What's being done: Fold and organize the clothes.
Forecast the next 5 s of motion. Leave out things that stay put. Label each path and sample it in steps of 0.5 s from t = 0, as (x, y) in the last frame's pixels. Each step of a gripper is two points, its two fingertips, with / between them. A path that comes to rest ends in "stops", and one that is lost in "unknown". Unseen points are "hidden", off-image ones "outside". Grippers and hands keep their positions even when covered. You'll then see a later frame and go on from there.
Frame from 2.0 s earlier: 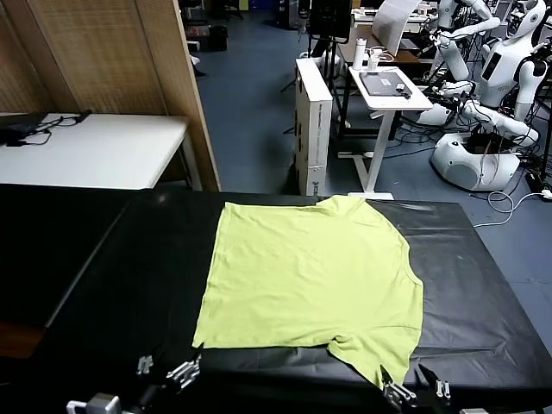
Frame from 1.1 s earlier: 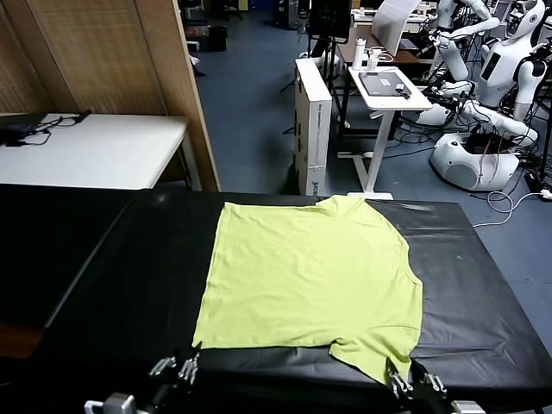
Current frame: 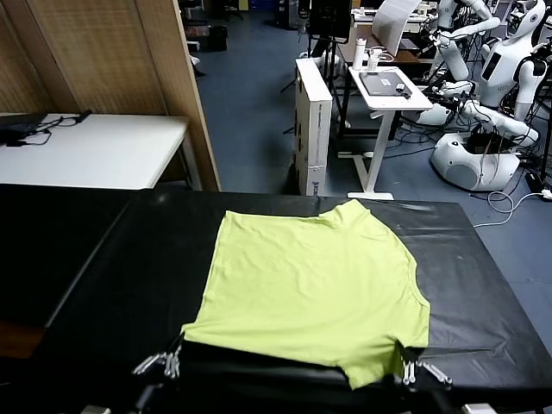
lime green T-shirt: (317, 286) (314, 268) (312, 260) (312, 260) (312, 260) (313, 260) (313, 260) (313, 264) (312, 269) (311, 275) (305, 292)
robot's left gripper: (181, 325)/(184, 325) (193, 294)/(196, 294) (205, 292)/(208, 292) (205, 278)/(208, 279) (209, 264)/(212, 264) (199, 261)/(217, 264) (195, 283)/(226, 286) (200, 294)/(231, 297) (213, 296)/(217, 296) (195, 307)/(198, 307) (181, 337)/(185, 338)
robot's right gripper: (392, 308)/(389, 308) (397, 271)/(393, 271) (391, 258)/(388, 258) (389, 261)/(386, 260) (387, 262)/(384, 262) (406, 265)/(374, 266) (432, 290)/(396, 293) (431, 304)/(400, 307) (419, 308)/(416, 309) (414, 333)/(411, 333) (410, 363)/(407, 363)

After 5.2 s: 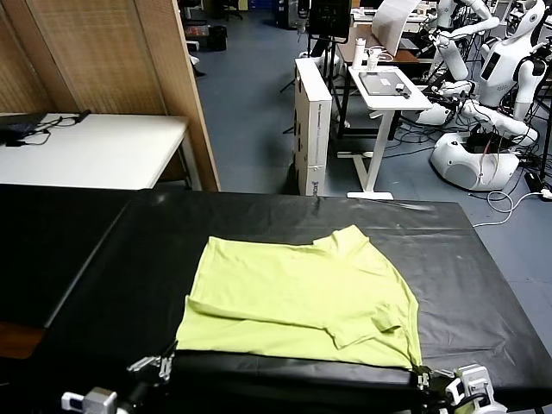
lime green T-shirt: (302, 300) (302, 301) (302, 302) (302, 303) (302, 303) (302, 303) (302, 303) (302, 303) (302, 303) (300, 304) (300, 315)
robot's left gripper: (175, 341)/(178, 342) (159, 345)/(183, 349) (141, 313)/(179, 316) (164, 255)/(195, 253) (184, 230)/(211, 229) (192, 229)/(218, 229) (197, 236)/(219, 236) (203, 240)/(215, 240) (205, 239)/(208, 239) (194, 249)/(196, 249) (200, 273)/(203, 273)
robot's right gripper: (409, 361)/(405, 362) (427, 351)/(388, 361) (417, 282)/(380, 290) (395, 238)/(364, 243) (385, 235)/(357, 238) (381, 234)/(353, 237) (375, 234)/(349, 237) (366, 235)/(354, 236) (365, 229)/(363, 230) (378, 242)/(376, 243) (392, 270)/(389, 271)

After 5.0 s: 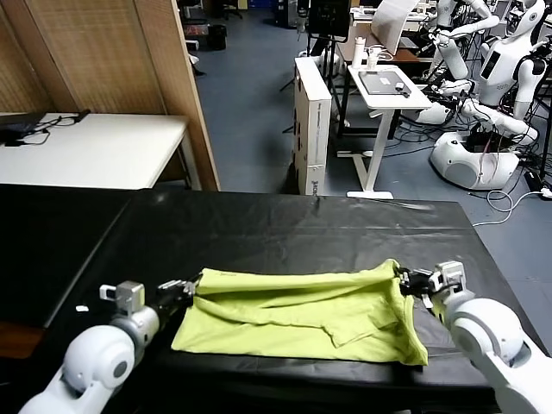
lime green T-shirt: (300, 315) (300, 319) (298, 322) (295, 327) (295, 327) (295, 327) (295, 327) (295, 327) (295, 325) (295, 321) (296, 319)
robot's left gripper: (200, 273)/(203, 273) (197, 296)/(200, 297) (188, 305)/(191, 305) (180, 309)/(187, 310) (154, 301)/(188, 303) (164, 277)/(196, 278) (175, 281)/(205, 281) (189, 280)/(202, 280) (193, 280)/(196, 280) (185, 279)/(188, 279) (183, 281)/(187, 281)
robot's right gripper: (392, 270)/(389, 271) (385, 291)/(382, 292) (387, 309)/(384, 310) (386, 308)/(371, 314) (405, 280)/(370, 288) (409, 270)/(376, 271) (405, 276)/(373, 276) (399, 277)/(376, 277) (389, 274)/(386, 274) (393, 271)/(390, 271) (394, 270)/(381, 269)

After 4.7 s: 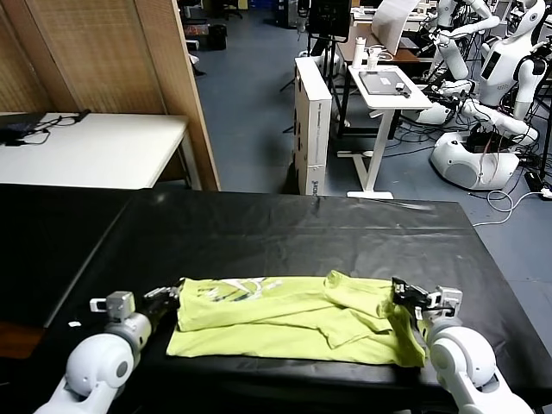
lime green T-shirt: (296, 319) (296, 319) (296, 319) (296, 319) (296, 319) (296, 319) (295, 319) (290, 318) (286, 318) (282, 317) (278, 316)
robot's left gripper: (183, 279)/(186, 279) (173, 281)/(190, 281) (170, 297)/(200, 296) (172, 308)/(201, 307) (173, 314)/(203, 312) (174, 316)/(203, 314) (186, 316)/(201, 315) (189, 313)/(193, 313) (144, 299)/(148, 299) (172, 295)/(176, 294) (241, 289)/(244, 288)
robot's right gripper: (392, 275)/(389, 274) (405, 261)/(376, 260) (416, 255)/(380, 263) (418, 277)/(381, 285) (416, 277)/(379, 286) (413, 275)/(377, 285) (411, 274)/(375, 283) (412, 273)/(376, 281) (414, 272)/(378, 278) (419, 275)/(383, 281) (424, 284)/(386, 289)

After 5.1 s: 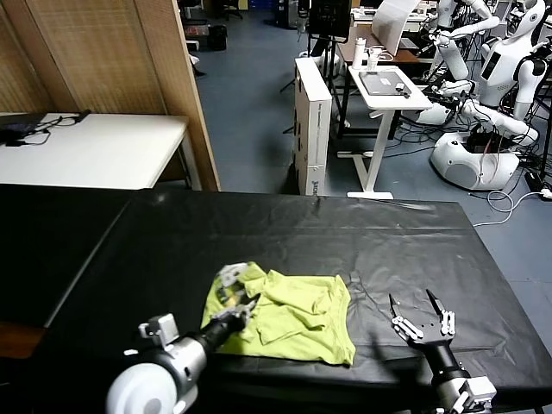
lime green T-shirt: (277, 316) (286, 314) (292, 314) stops
robot's left gripper: (254, 295)/(257, 294) (294, 297)/(298, 297) (316, 298)/(319, 297) (320, 298)/(323, 297) (323, 306)/(327, 306) (323, 307)/(349, 301) (280, 272)/(309, 275) (233, 264)/(264, 271) (214, 268)/(245, 273) (209, 270)/(240, 274) (209, 276)/(240, 280)
robot's right gripper: (425, 284)/(387, 289) (422, 288)/(384, 292) (424, 290)/(386, 293) (424, 291)/(386, 294) (422, 290)/(384, 294) (408, 289)/(371, 297) (374, 291)/(341, 308) (353, 277)/(322, 297) (363, 266)/(333, 284) (370, 275)/(338, 294) (346, 273)/(316, 291)

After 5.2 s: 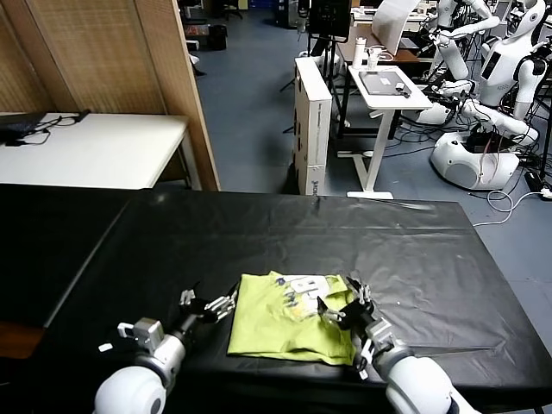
lime green T-shirt: (292, 318) (292, 318) (292, 318) (292, 318) (292, 318) (293, 318) (284, 318) (238, 310) (152, 294) (198, 292) (235, 291)
robot's left gripper: (208, 277)/(239, 282) (204, 276)/(236, 281) (201, 285)/(232, 289) (218, 291)/(247, 293) (229, 298)/(258, 298) (229, 305)/(258, 304) (243, 304)/(247, 304) (192, 290)/(195, 290) (110, 265)/(114, 265) (193, 264)/(197, 264) (280, 286)/(283, 285)
robot's right gripper: (345, 274)/(316, 293) (384, 266)/(352, 281) (407, 266)/(370, 273) (409, 269)/(372, 275) (407, 268)/(371, 274) (404, 269)/(368, 275) (404, 269)/(368, 276) (399, 271)/(363, 277) (394, 275)/(359, 281) (400, 279)/(364, 284) (379, 275)/(345, 281)

